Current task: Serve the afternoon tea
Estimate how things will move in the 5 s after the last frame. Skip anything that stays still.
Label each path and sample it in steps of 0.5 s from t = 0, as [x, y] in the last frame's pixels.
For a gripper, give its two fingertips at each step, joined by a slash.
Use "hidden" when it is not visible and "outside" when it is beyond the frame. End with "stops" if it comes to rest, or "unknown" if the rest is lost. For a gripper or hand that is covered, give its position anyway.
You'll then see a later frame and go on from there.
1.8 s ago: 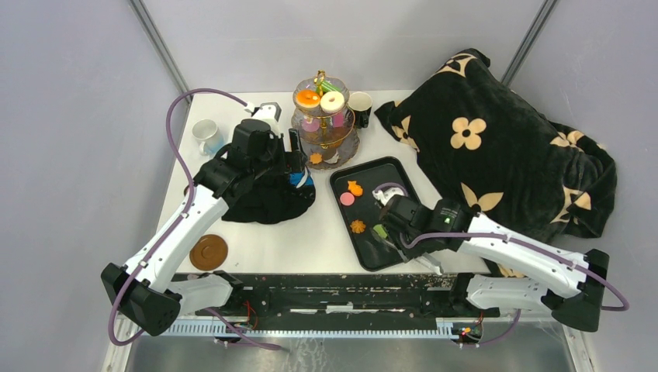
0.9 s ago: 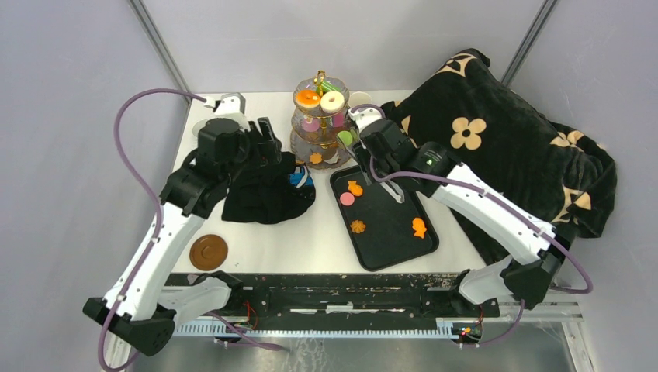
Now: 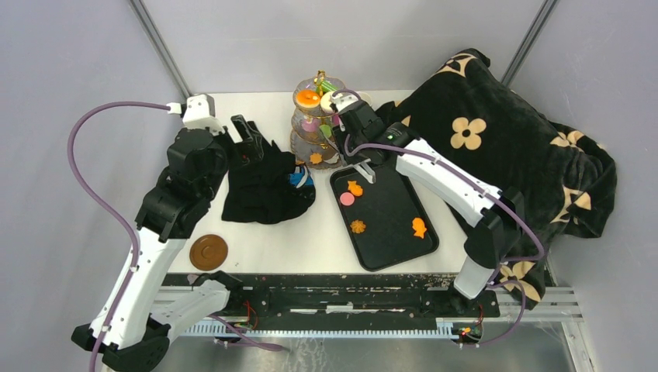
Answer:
metal tongs: [349, 156] [347, 159] [357, 172] [367, 185] [349, 219] [337, 218] [326, 221] stops
robot's left gripper: [226, 140]/[259, 134] [224, 143]/[257, 136] [224, 144]/[257, 137] [226, 145]/[259, 138] [228, 145]/[261, 138] [229, 145]/[262, 138] [246, 160]/[277, 155] [234, 168]/[263, 157] [198, 217]/[214, 196] [201, 259]/[212, 235] [205, 252]/[214, 230]
robot's right gripper: [343, 156]/[353, 151] [338, 158]/[352, 152] [348, 152]/[357, 149] [359, 185]/[364, 183] [343, 220]/[348, 219] [335, 220]/[340, 219] [317, 224]/[332, 222] [308, 209]/[332, 202] [328, 196]/[352, 186] [346, 204]/[368, 192] [358, 211]/[381, 199]

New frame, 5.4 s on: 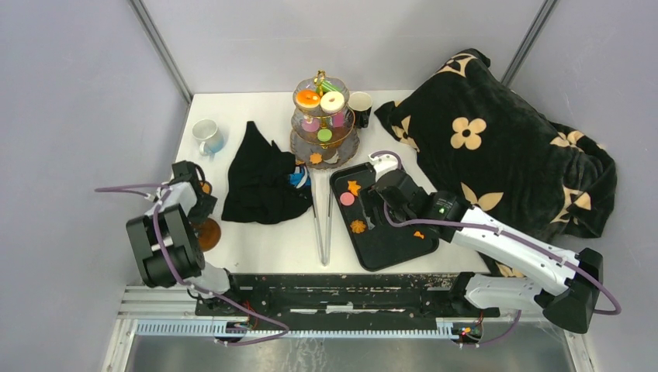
brown wooden coaster: [203, 234] [193, 206] [195, 195] [193, 205] [192, 212] stops
orange coaster with black rim: [198, 189] [198, 179] [199, 170] stops
robot's left gripper: [198, 234]/[210, 213] [192, 204]/[205, 185] [194, 193]/[208, 175] [188, 214]/[204, 195] [173, 184]/[191, 162] [194, 145]/[219, 136] [196, 160]/[220, 152] [197, 160]/[216, 154] [207, 150]/[213, 148] [219, 154]/[223, 152] [212, 141]/[217, 140]
robot's right gripper: [365, 212]/[389, 201] [371, 209]/[396, 199] [369, 209]/[393, 201] [372, 210]/[398, 203] [374, 209]/[399, 201] [366, 205]/[391, 195] [356, 193]/[380, 184] [354, 194]/[378, 185] [353, 195]/[377, 186] [360, 188]/[385, 182] [374, 188]/[400, 181]

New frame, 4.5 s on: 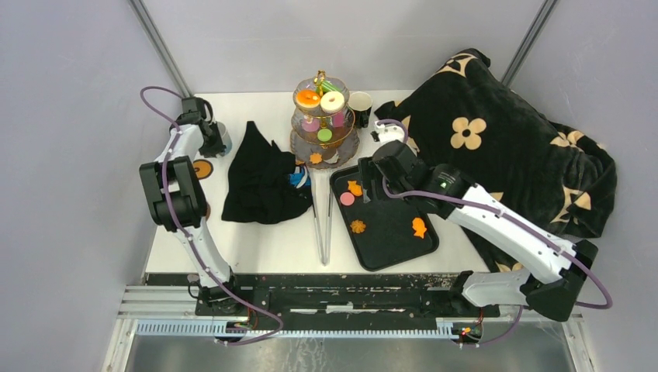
white and blue mug: [216, 139] [211, 135] hidden hidden hidden [196, 159] [195, 159] [195, 159] [195, 159] hidden hidden
robot's left gripper: [218, 155]/[223, 153] [212, 143]/[217, 142] [205, 168]/[210, 165] [203, 176]/[207, 173] [209, 178]/[213, 175] [209, 172]/[213, 169] [209, 172]/[213, 169] [203, 173]/[215, 162] [187, 149]/[204, 133] [238, 133]/[264, 123] [233, 159]/[259, 151]
robot's right gripper: [363, 188]/[388, 181] [374, 188]/[400, 181] [376, 193]/[401, 185] [376, 194]/[402, 187] [376, 195]/[401, 188] [372, 193]/[397, 186] [371, 193]/[396, 185] [371, 193]/[396, 185] [381, 182]/[409, 174] [376, 143]/[402, 142] [366, 125]/[387, 126]

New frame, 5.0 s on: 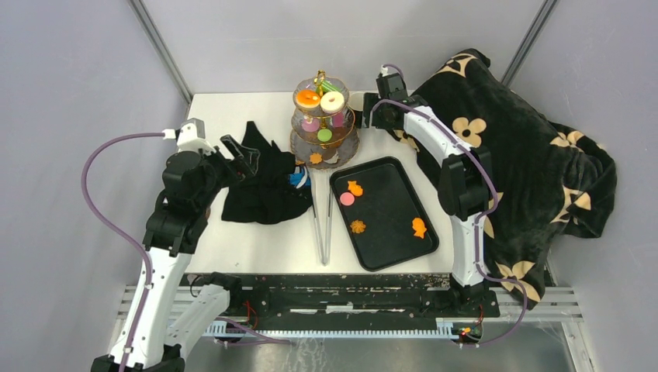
black mug with white inside: [360, 108] [360, 108] [366, 107] [384, 105] [379, 142] [308, 223] [296, 220] [296, 219] [296, 219] [296, 219] hidden
robot's left gripper: [232, 159]/[258, 150] [233, 159]/[259, 150] [234, 160]/[260, 151] [234, 161]/[260, 152] [223, 169]/[252, 157] [209, 169]/[239, 155] [204, 177]/[236, 162] [207, 180]/[238, 165] [219, 206]/[249, 194] [251, 222]/[282, 214] [283, 233]/[313, 225]
robot's right gripper: [365, 125]/[387, 126] [360, 123]/[377, 123] [367, 123]/[368, 122] [385, 128]/[388, 128] [382, 169]/[385, 168] [325, 244]/[328, 242] [308, 240]/[311, 239] [290, 239]/[315, 229] [355, 187]/[388, 184] [389, 184]/[423, 183] [398, 185]/[432, 184]

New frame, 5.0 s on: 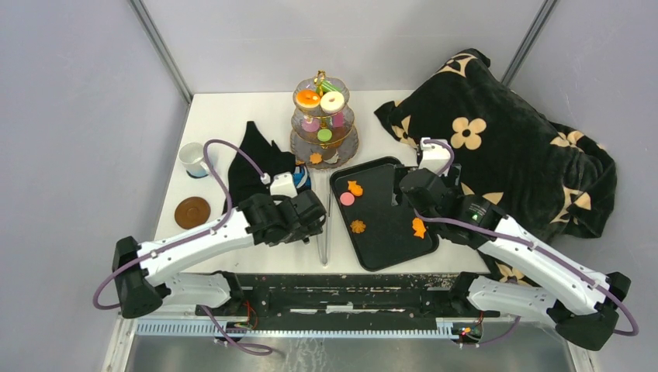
robot's left gripper: [284, 235]/[315, 226] [298, 239]/[320, 231] [296, 238]/[310, 233] [297, 236]/[302, 234] [287, 207]/[292, 204] [211, 203]/[215, 200] [206, 212]/[209, 208] [202, 216]/[204, 212] [197, 219]/[206, 207] [184, 200]/[202, 174] [215, 148]/[242, 131]
robot's right gripper: [399, 185]/[434, 184] [405, 185]/[440, 184] [408, 188]/[443, 187] [405, 190]/[439, 188] [402, 190]/[436, 187] [399, 187]/[433, 184] [395, 185]/[429, 182] [392, 187]/[426, 183] [392, 187]/[426, 183] [397, 184]/[432, 180] [423, 144]/[464, 144]

